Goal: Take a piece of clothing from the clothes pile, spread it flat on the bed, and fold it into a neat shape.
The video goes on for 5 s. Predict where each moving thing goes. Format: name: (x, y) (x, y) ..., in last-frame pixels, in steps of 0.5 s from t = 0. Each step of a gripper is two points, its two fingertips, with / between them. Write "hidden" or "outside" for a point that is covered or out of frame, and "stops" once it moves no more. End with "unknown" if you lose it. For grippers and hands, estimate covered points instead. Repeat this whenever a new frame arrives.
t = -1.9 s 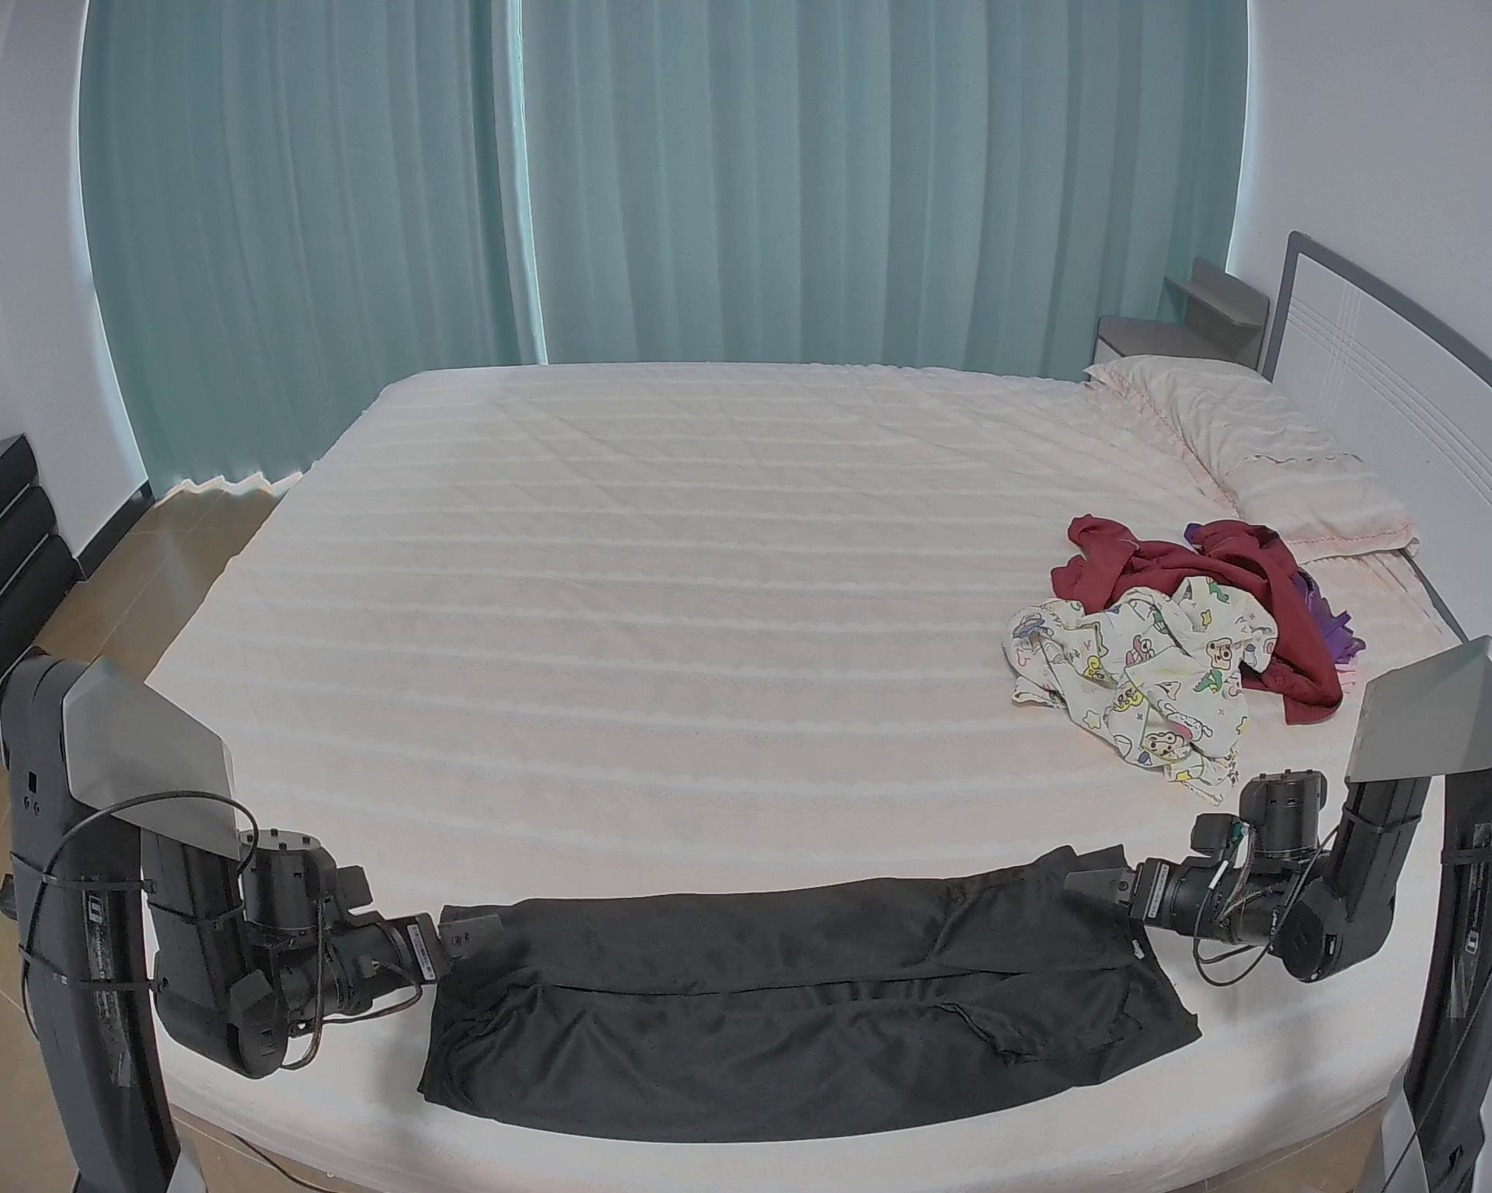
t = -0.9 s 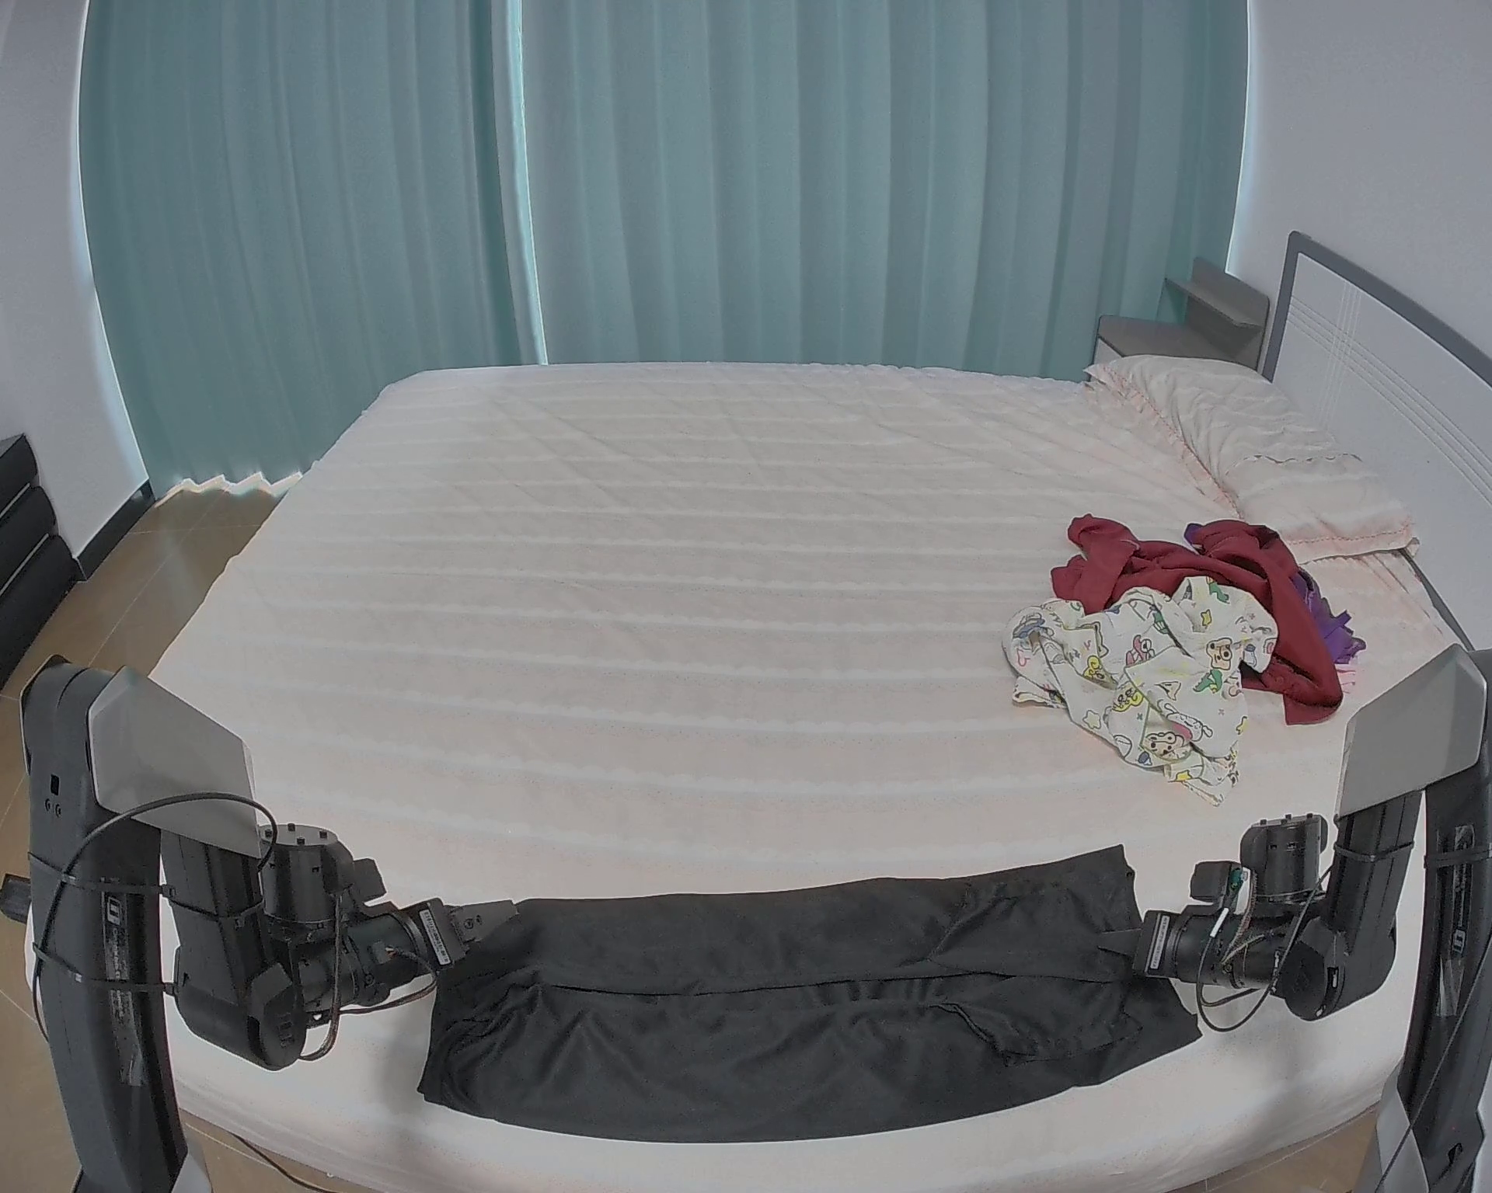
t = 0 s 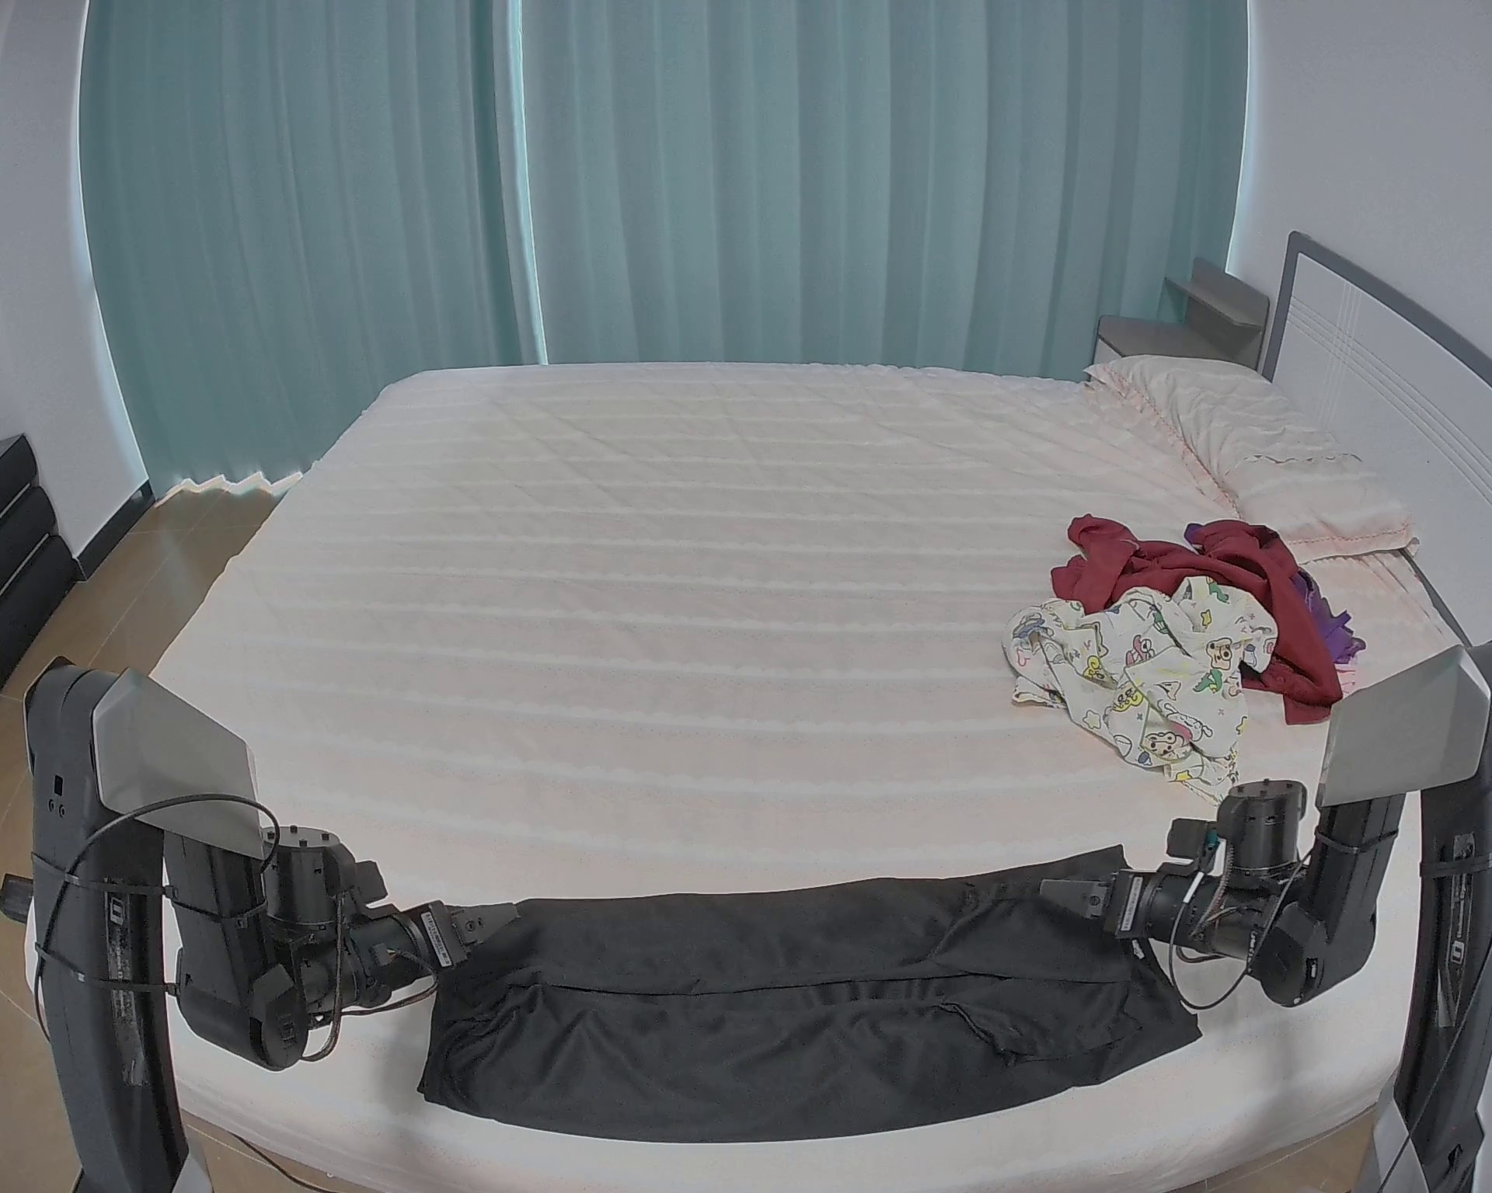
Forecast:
robot's left gripper: (436, 932)/(511, 909) (436, 935)/(511, 911) (436, 936)/(511, 912) (436, 936)/(511, 913) (437, 938)/(512, 914) (437, 939)/(512, 916) (437, 938)/(512, 914) (439, 970)/(519, 937) (437, 961)/(523, 945) (434, 961)/(516, 949) (439, 982)/(522, 979)
robot's right gripper: (1043, 885)/(1113, 887) (945, 858)/(1032, 853) (1002, 870)/(1094, 861) (1034, 892)/(1106, 897) (1090, 924)/(1097, 924) (1119, 944)/(1122, 944) (1091, 936)/(1155, 929) (1103, 883)/(1160, 896) (1098, 886)/(1156, 898) stops

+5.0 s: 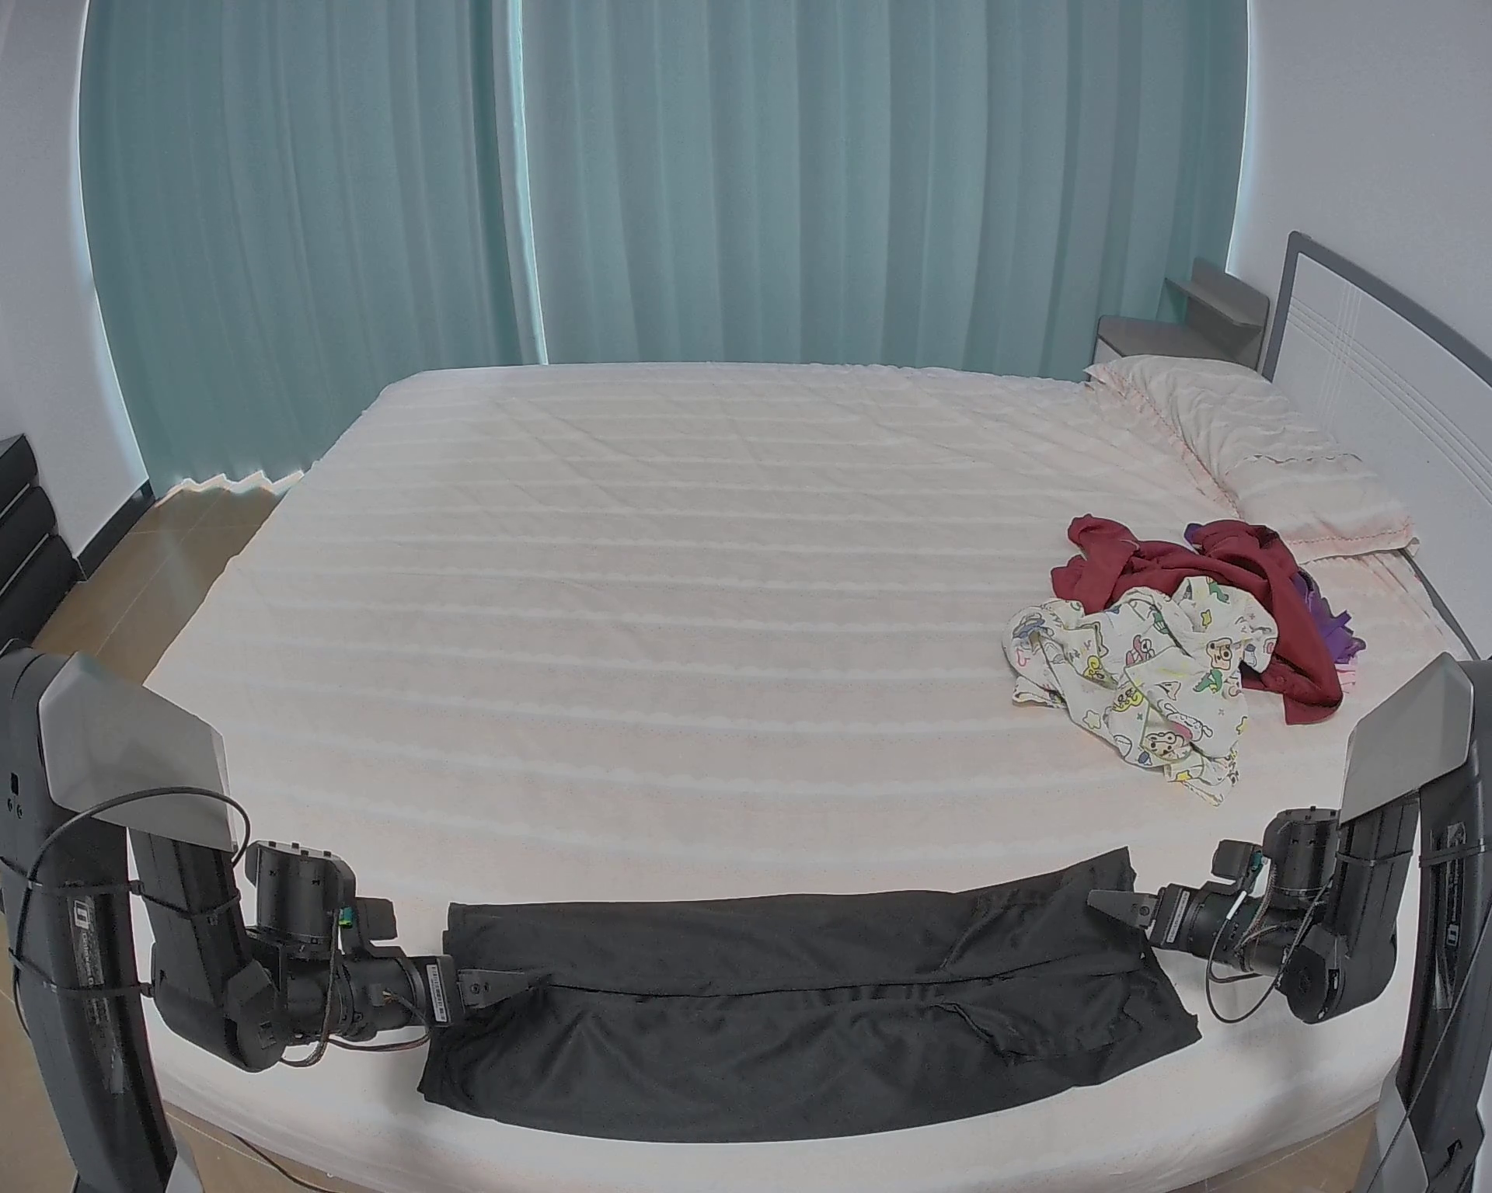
robot's left gripper: (439, 982)/(522, 979) (448, 991)/(516, 991) (462, 957)/(467, 957) (447, 932)/(452, 932) (447, 928)/(452, 927) (448, 921)/(452, 920) (447, 920)/(452, 919) (434, 917)/(439, 916) (430, 958)/(435, 958) (430, 993)/(436, 994) (386, 978)/(471, 988)
robot's right gripper: (1096, 893)/(1153, 905) (1096, 894)/(1153, 905) (1097, 891)/(1154, 903) (1106, 875)/(1159, 895) (1091, 888)/(1144, 908) (1091, 904)/(1146, 919) (1090, 931)/(1128, 938) (1130, 917)/(1134, 918) (1131, 932)/(1134, 932) (1127, 948)/(1134, 948) (1114, 921)/(1172, 923)

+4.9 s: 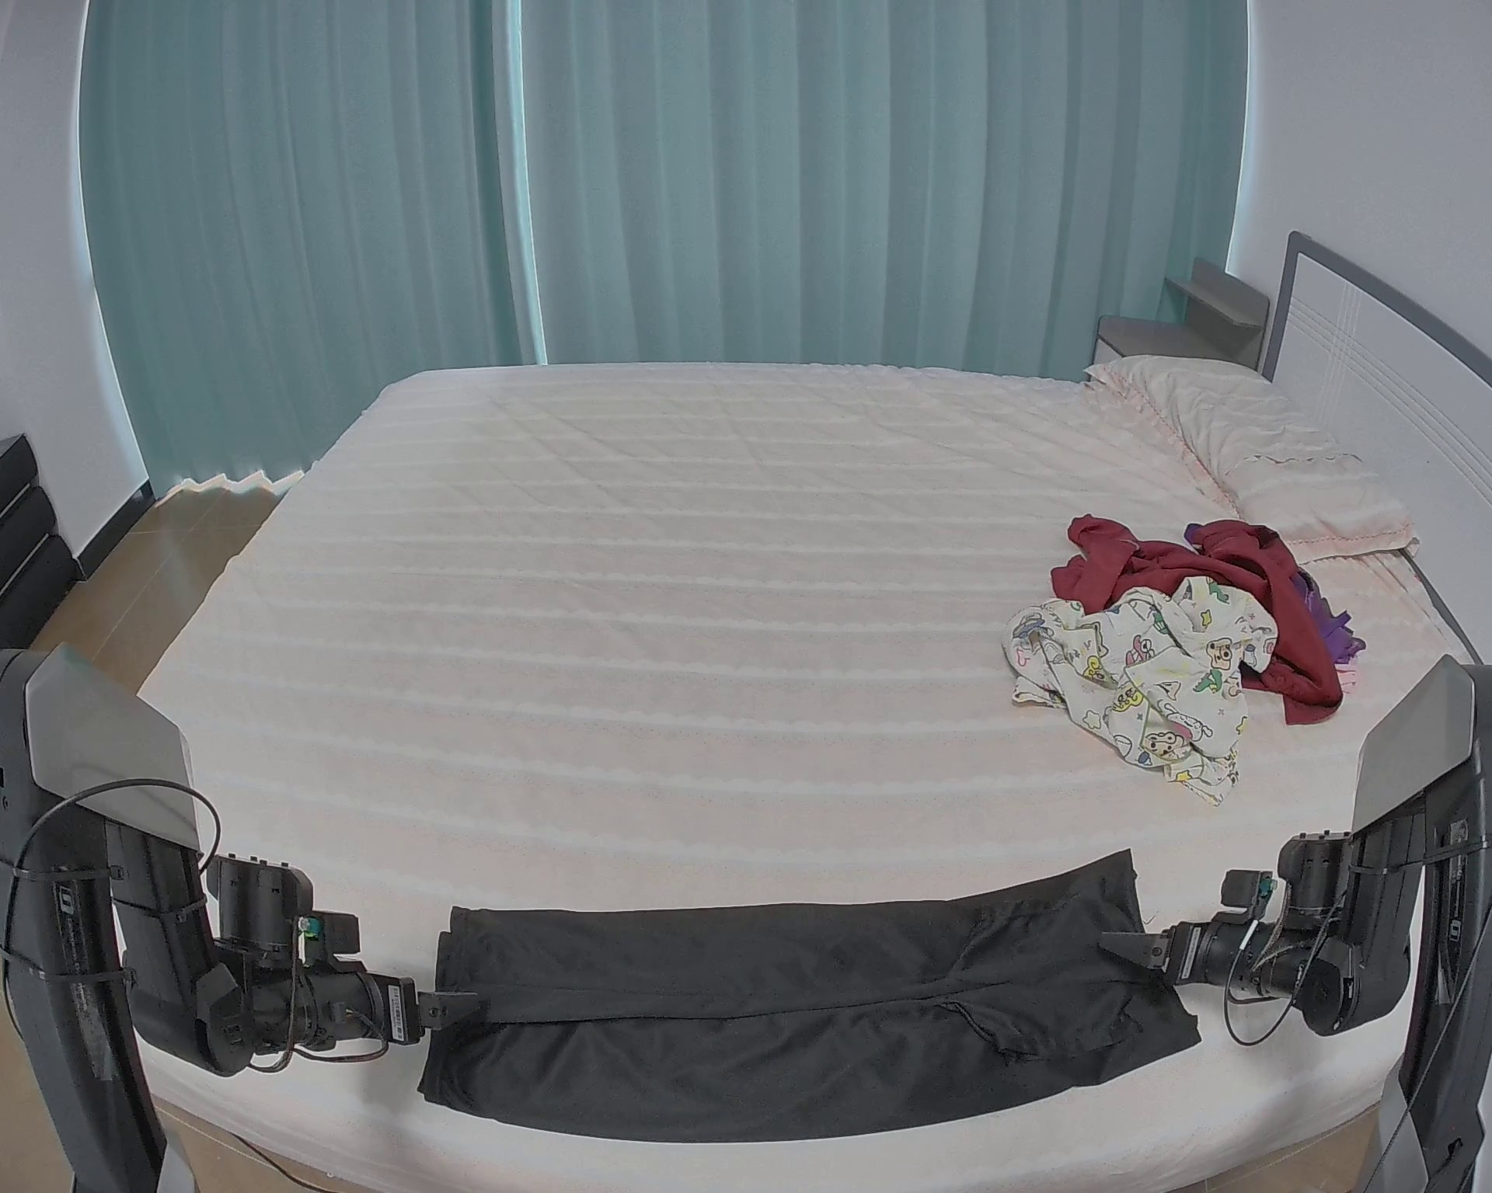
robot's left gripper: (386, 986)/(472, 999) (420, 920)/(494, 884) (443, 918)/(528, 896) (457, 905)/(462, 903) (445, 899)/(449, 898) (447, 896)/(451, 894) (444, 894)/(449, 892) (443, 905)/(447, 903) (427, 919)/(470, 904) (405, 916)/(483, 885) (417, 905)/(486, 862)
robot's right gripper: (1107, 936)/(1167, 934) (1122, 877)/(1175, 893) (1115, 874)/(1167, 892) (1111, 869)/(1162, 890) (1096, 846)/(1145, 883) (1089, 836)/(1126, 864) (1125, 849)/(1128, 852) (1140, 852)/(1142, 854) (1140, 852)/(1142, 854) (1142, 789)/(1191, 832) (991, 846)/(1062, 863)

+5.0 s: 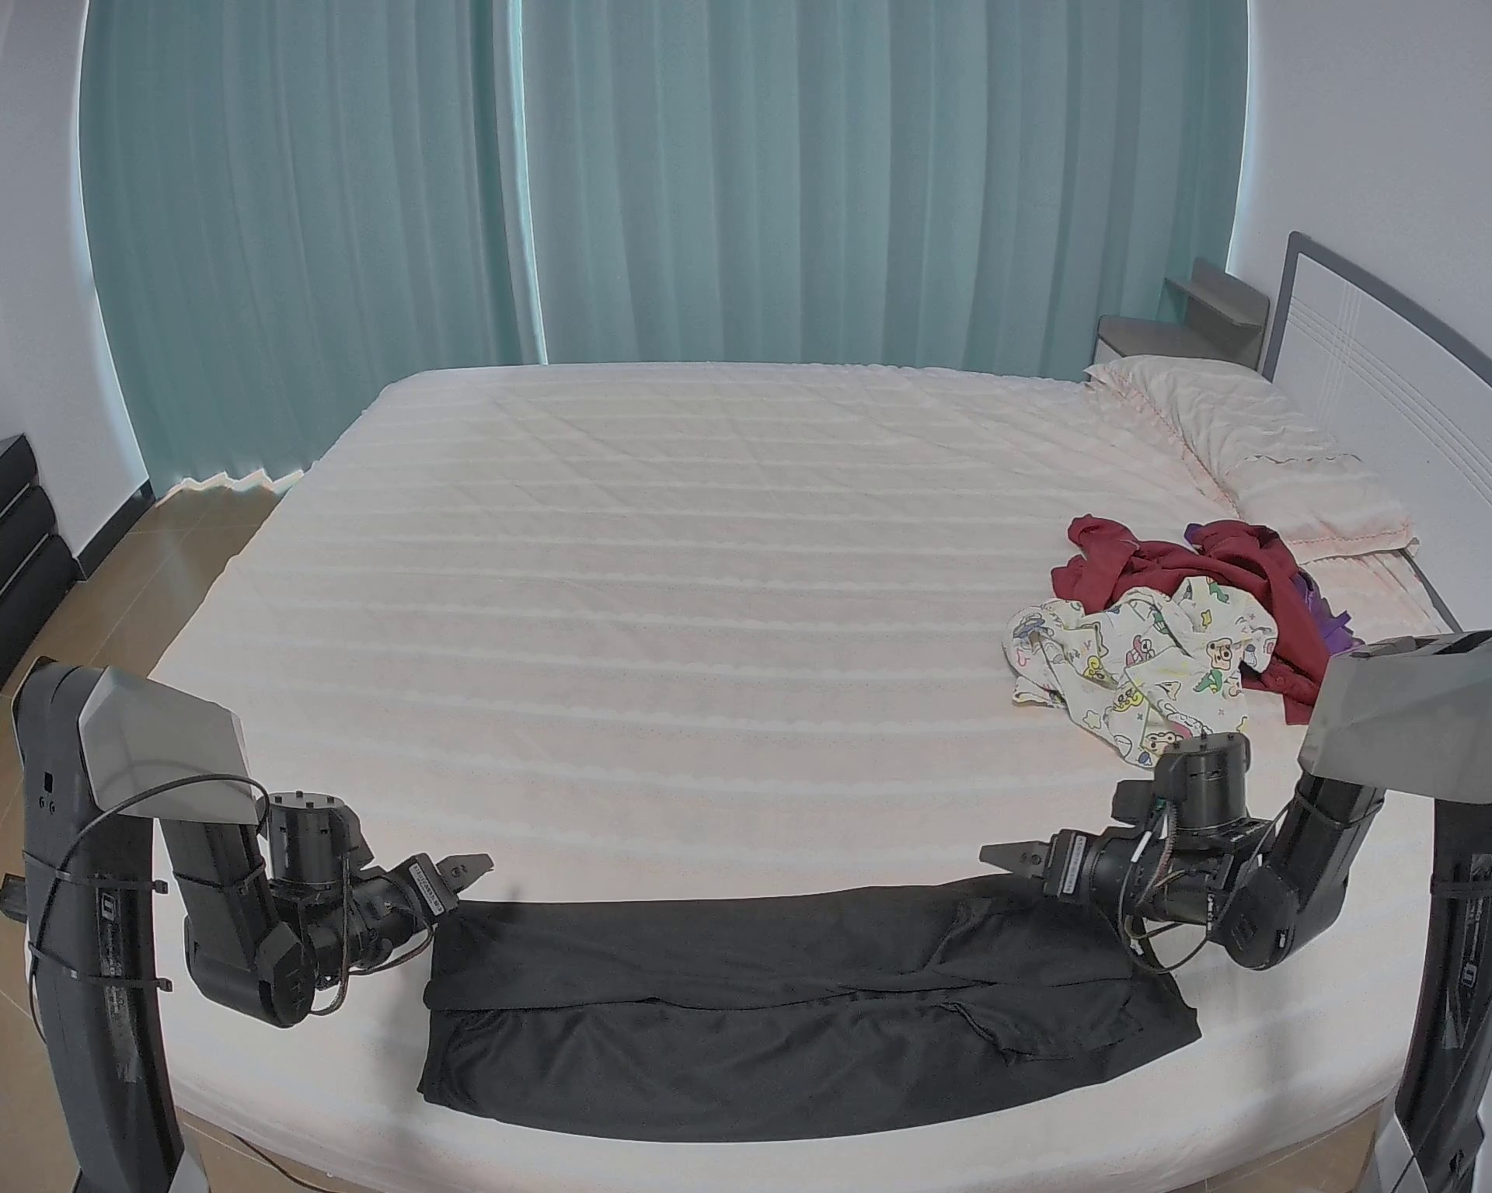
robot's left gripper: (417, 905)/(486, 862) (421, 905)/(489, 861) (421, 905)/(489, 863) (421, 908)/(490, 866) (422, 908)/(491, 866) (422, 909)/(492, 867) (422, 909)/(491, 867) (423, 910)/(492, 868) (423, 910)/(493, 869) (414, 919)/(493, 892) (417, 918)/(496, 892)
robot's right gripper: (991, 846)/(1062, 863) (915, 902)/(1000, 883) (960, 896)/(965, 895) (945, 882)/(950, 880) (902, 856)/(989, 840) (1005, 862)/(1080, 872) (1019, 880)/(1090, 894) (1074, 884)/(1077, 885) (1083, 877)/(1090, 879) (1058, 845)/(1123, 871) (1057, 843)/(1122, 869)

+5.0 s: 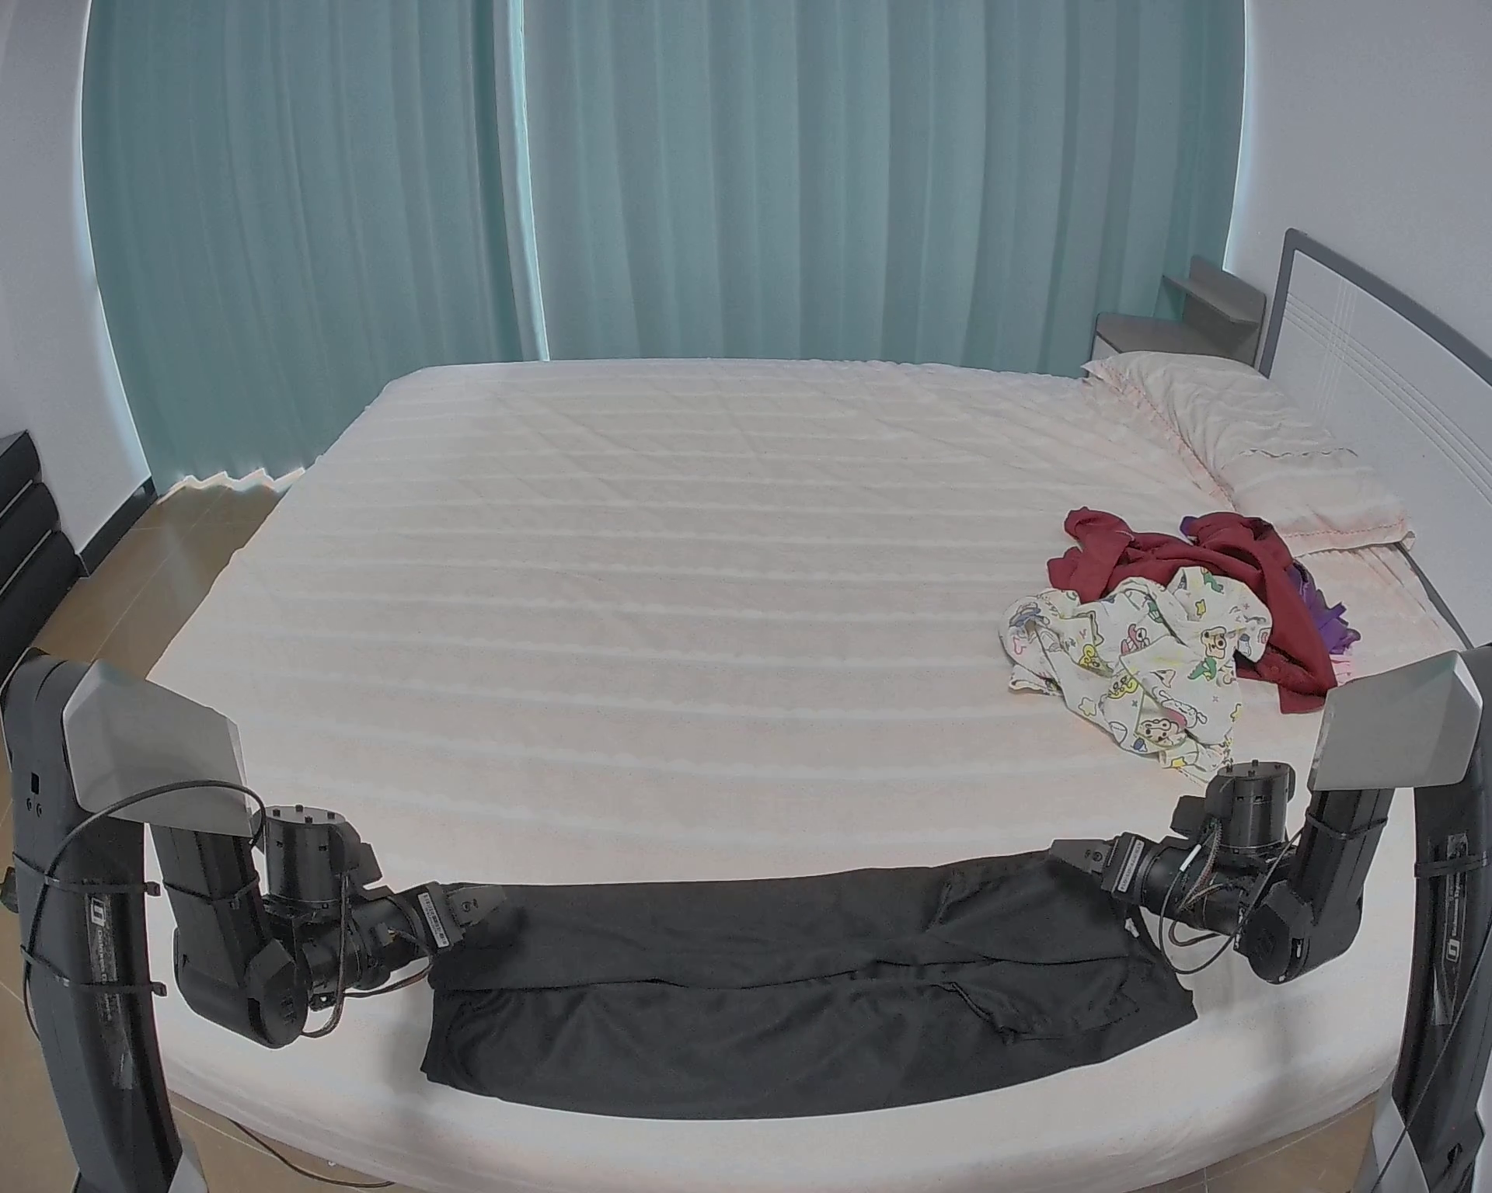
black trousers: (807, 988) (804, 948) (804, 948) (803, 948) (778, 947) (738, 944) (629, 946) (643, 951) (711, 960) (764, 957) (791, 956)
robot's left gripper: (417, 918)/(496, 892) (426, 933)/(510, 911) (457, 943)/(546, 927) (495, 941)/(502, 940) (466, 923)/(473, 921) (387, 889)/(393, 886) (267, 850)/(272, 846) (335, 846)/(341, 843) (551, 866)/(561, 865) (802, 838)/(812, 835) (851, 789)/(880, 778)

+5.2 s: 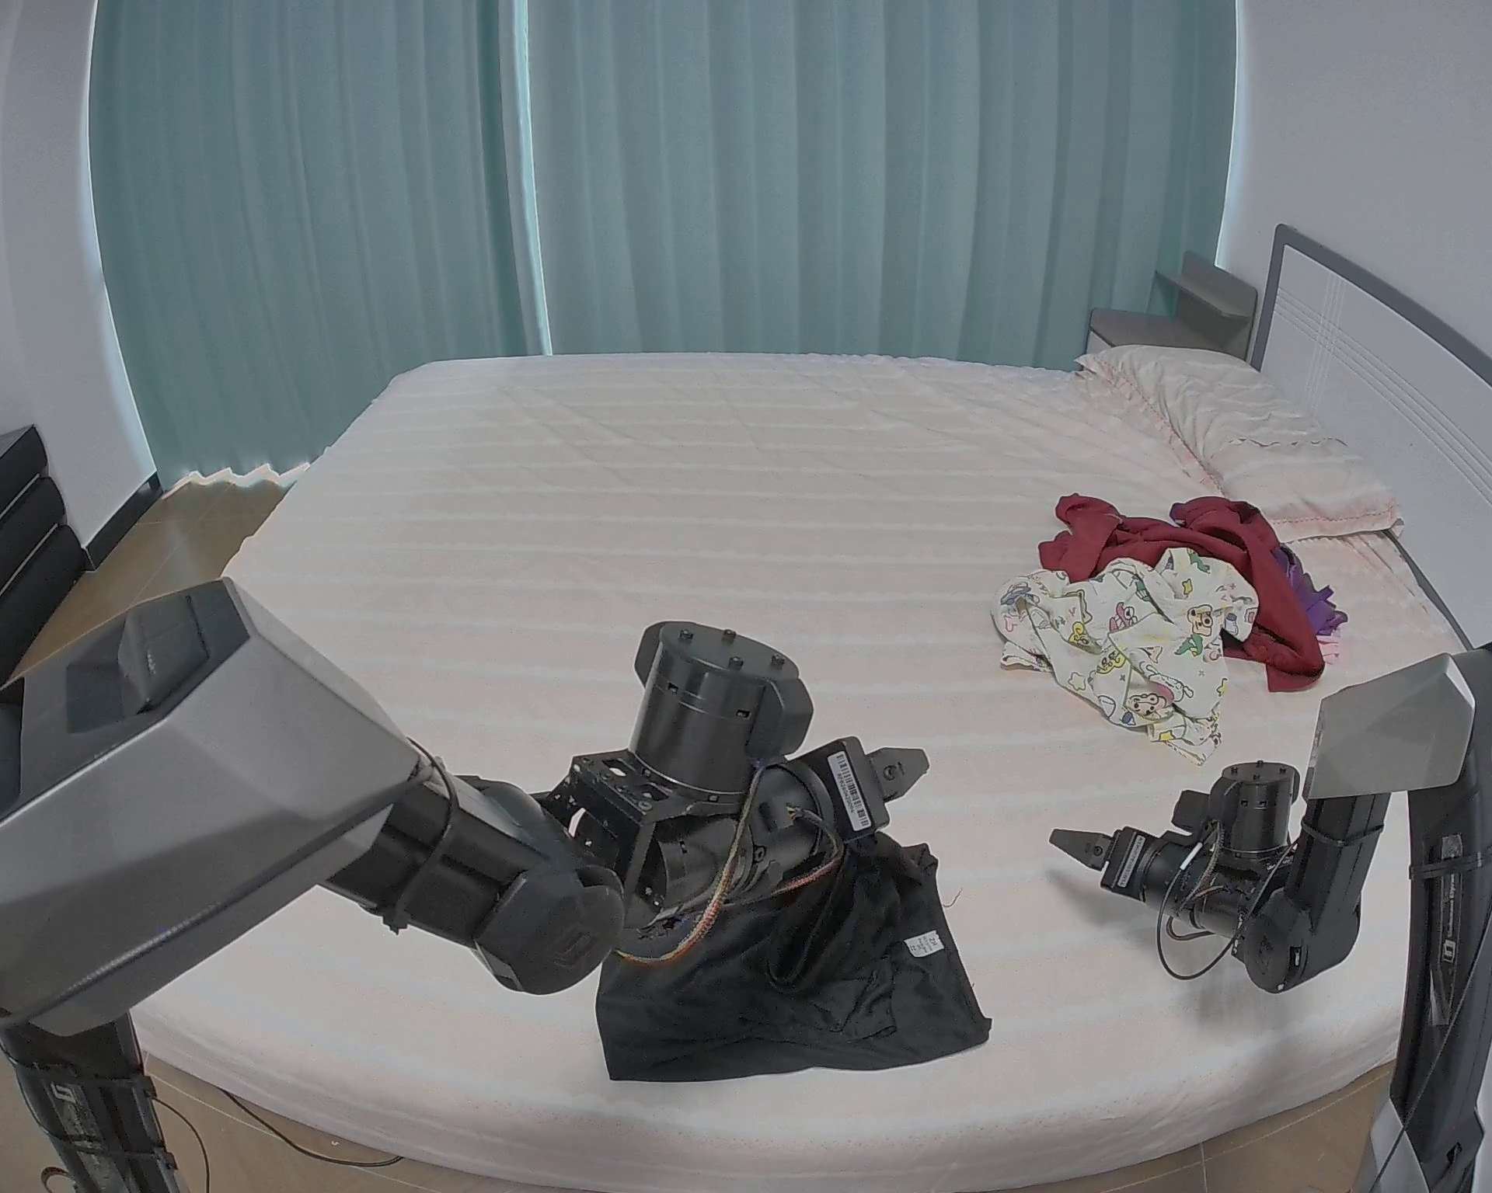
black trousers: (788, 962) (788, 962) (788, 930) (797, 920) (830, 945) (863, 969) (877, 983) stops
robot's left gripper: (805, 806)/(916, 761) (730, 838)/(844, 780) (608, 865)/(691, 789) (567, 884)/(640, 807) (564, 900)/(635, 825) (563, 913)/(636, 839) (565, 922)/(639, 850) (568, 932)/(643, 862) stops
robot's right gripper: (1056, 833)/(1120, 857) (1055, 835)/(1119, 858) (1041, 841)/(1107, 862) (976, 840)/(1055, 854) (902, 848)/(1001, 847) (891, 878)/(996, 859) (891, 946)/(994, 905) (962, 970)/(1061, 930) (1039, 933)/(1134, 906) (983, 933)/(1080, 902) (938, 898)/(1033, 867)

